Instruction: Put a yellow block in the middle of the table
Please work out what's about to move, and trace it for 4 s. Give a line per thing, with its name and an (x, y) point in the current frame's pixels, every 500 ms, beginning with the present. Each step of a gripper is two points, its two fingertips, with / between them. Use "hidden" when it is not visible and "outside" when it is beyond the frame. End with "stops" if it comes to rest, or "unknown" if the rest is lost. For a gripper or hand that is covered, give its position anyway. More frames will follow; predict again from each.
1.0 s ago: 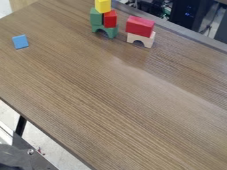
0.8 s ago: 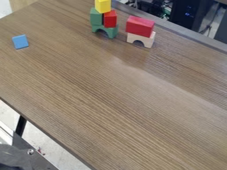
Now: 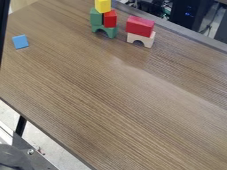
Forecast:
yellow block: hidden hidden hidden hidden hidden hidden (146, 7) (142, 45) (138, 65)
black robot gripper: outside outside outside outside outside outside (137, 2)/(157, 9) (133, 41)/(152, 48) (130, 61)/(148, 68)

